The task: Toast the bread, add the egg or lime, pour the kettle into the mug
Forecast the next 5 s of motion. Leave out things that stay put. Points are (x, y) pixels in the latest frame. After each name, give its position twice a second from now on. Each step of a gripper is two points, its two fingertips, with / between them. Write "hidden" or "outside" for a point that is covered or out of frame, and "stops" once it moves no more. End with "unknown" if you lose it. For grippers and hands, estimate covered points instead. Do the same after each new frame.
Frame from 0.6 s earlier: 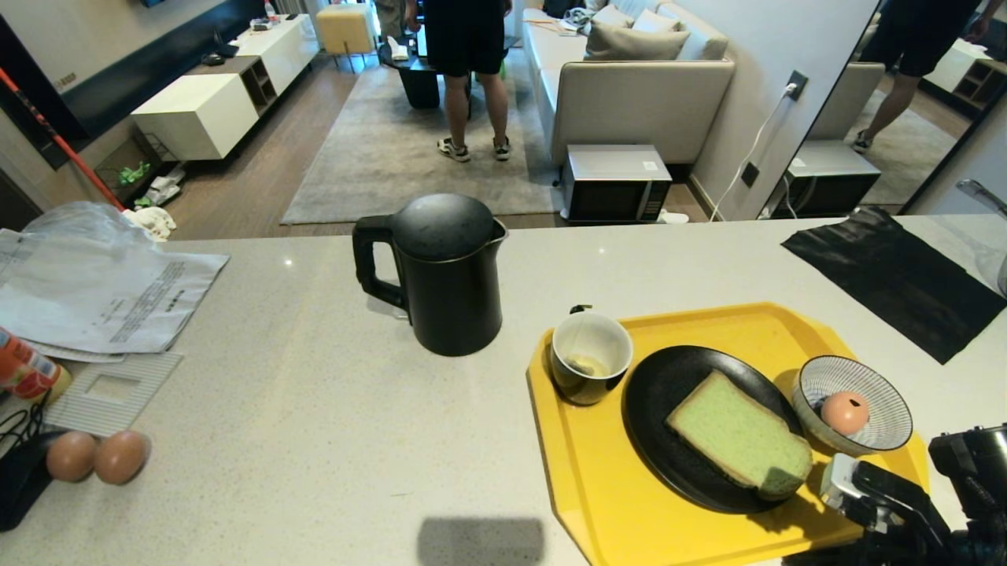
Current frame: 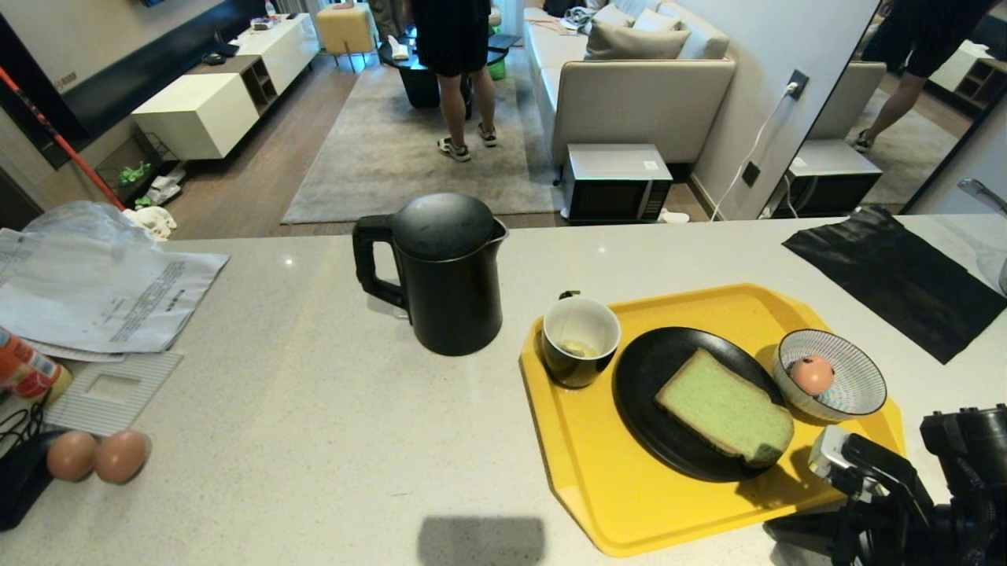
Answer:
robot's right gripper: (768, 521)/(768, 520) (762, 526)/(763, 525) (762, 525)/(762, 523) (813, 546)/(814, 545) (945, 542)/(946, 541) outside outside outside outside outside outside

